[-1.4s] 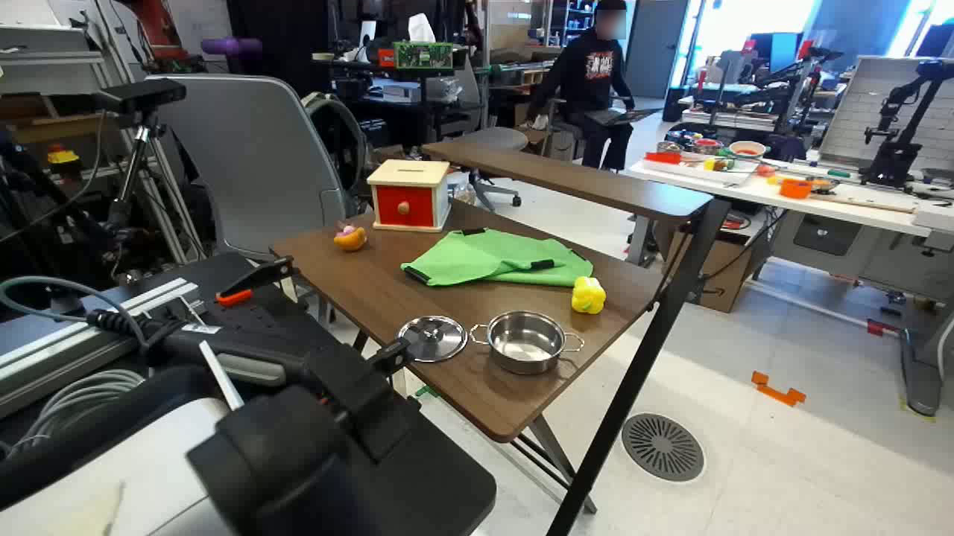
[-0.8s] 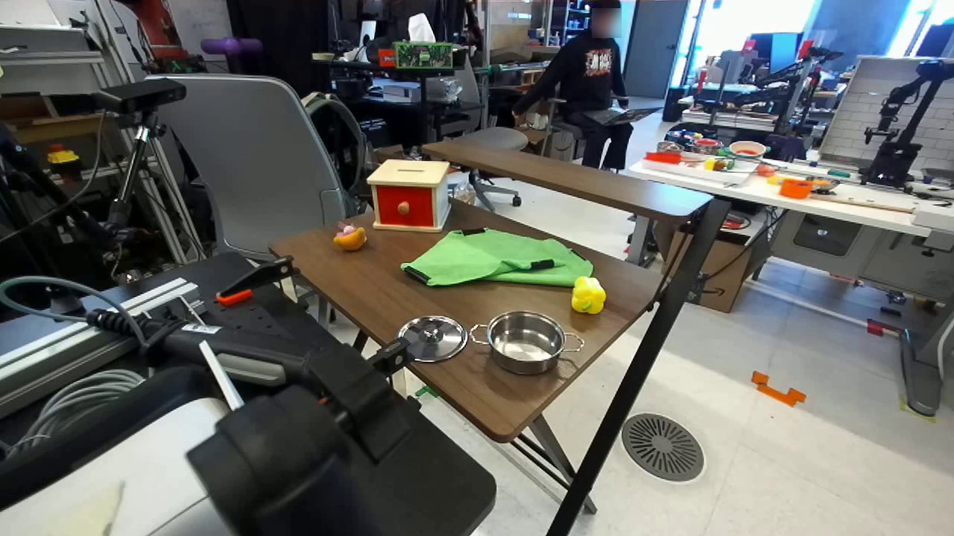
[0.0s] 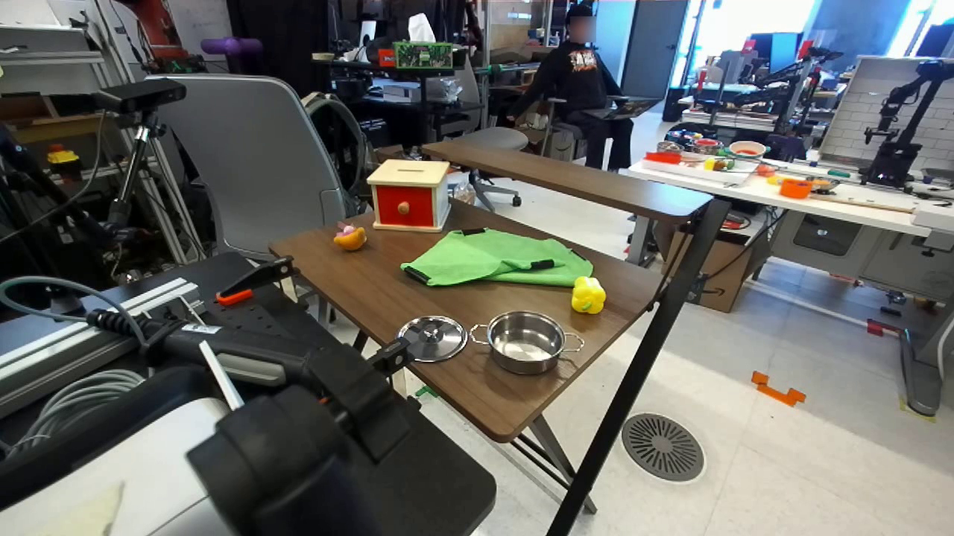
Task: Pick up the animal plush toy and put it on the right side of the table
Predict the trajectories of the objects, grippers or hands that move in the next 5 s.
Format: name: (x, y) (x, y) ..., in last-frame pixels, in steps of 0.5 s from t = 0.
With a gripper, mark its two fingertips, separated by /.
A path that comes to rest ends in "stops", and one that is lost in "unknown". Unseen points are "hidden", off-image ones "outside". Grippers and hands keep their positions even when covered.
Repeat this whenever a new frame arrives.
gripper: outside outside (373, 82)/(318, 52) (387, 145)/(345, 125) (380, 186)/(342, 168) (382, 200)/(345, 182) (376, 216)/(337, 200) (369, 230)/(329, 216) (365, 242)/(340, 235) (359, 244)/(355, 243) (365, 244)/(361, 243)

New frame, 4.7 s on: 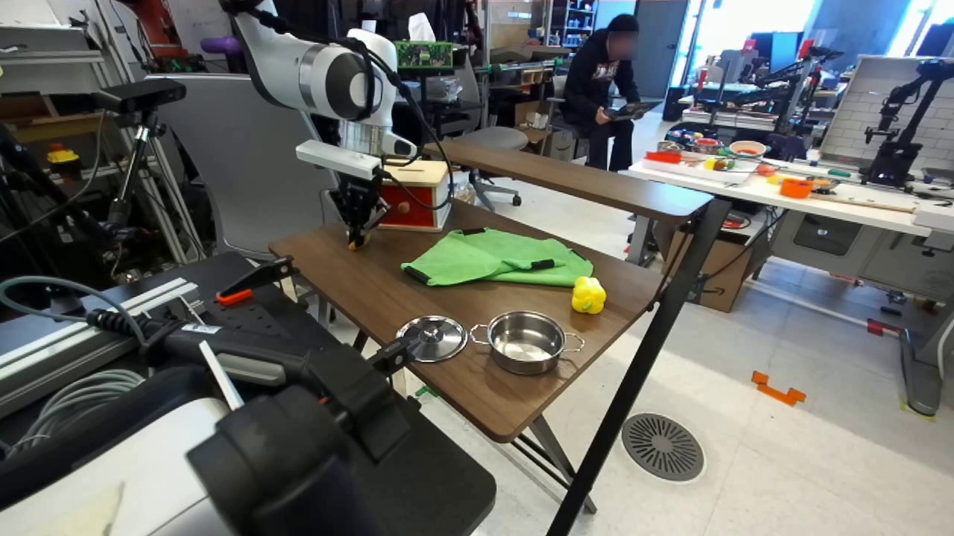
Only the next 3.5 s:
orange and pink plush toy: (356, 238) (370, 237) (397, 247) (460, 267) (493, 277) (504, 289) (508, 299) (516, 300)
gripper: (360, 244)/(356, 243) (370, 245)/(366, 244) (393, 256)/(389, 254) (457, 277)/(453, 274) (495, 283)/(491, 280) (503, 302)/(499, 299) (505, 311)/(494, 304) (519, 301)/(483, 277)

